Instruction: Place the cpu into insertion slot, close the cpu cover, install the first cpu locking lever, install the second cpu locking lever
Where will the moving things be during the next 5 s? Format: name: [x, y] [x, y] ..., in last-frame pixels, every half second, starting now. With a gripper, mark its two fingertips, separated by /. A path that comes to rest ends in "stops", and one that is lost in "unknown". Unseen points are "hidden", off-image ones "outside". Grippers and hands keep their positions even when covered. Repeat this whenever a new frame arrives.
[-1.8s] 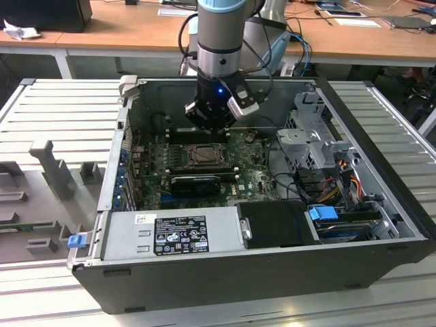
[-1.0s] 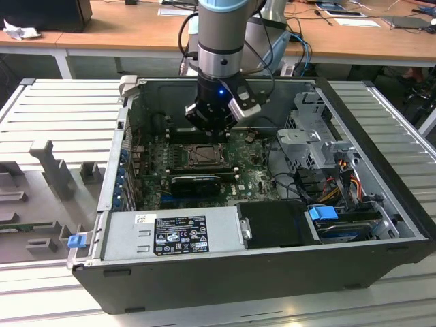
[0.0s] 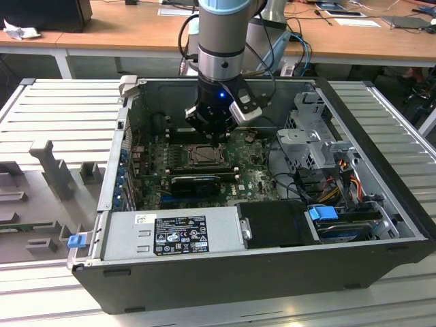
gripper: [214, 146]/[214, 146] [215, 145]/[214, 145] [215, 142]/[215, 142] [215, 142]/[215, 142] [216, 145]/[215, 145] [216, 150]/[215, 150] [215, 153]/[214, 153] [214, 154]/[214, 154] [214, 156]/[214, 156] [214, 159]/[213, 159] [209, 159]/[209, 159]

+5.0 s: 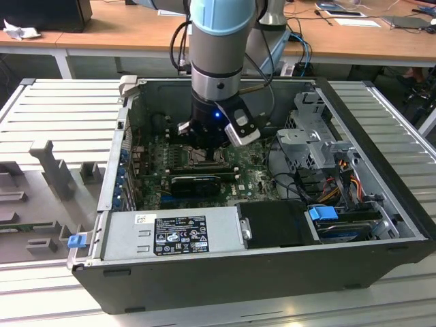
gripper: [209, 159]/[209, 159] [203, 159]/[203, 159] [198, 159]/[197, 159] [195, 163]/[195, 163] [195, 165]/[194, 165] [194, 165]/[194, 165] [193, 165]/[192, 165] [190, 166]/[190, 166] [188, 166]/[188, 167] stops

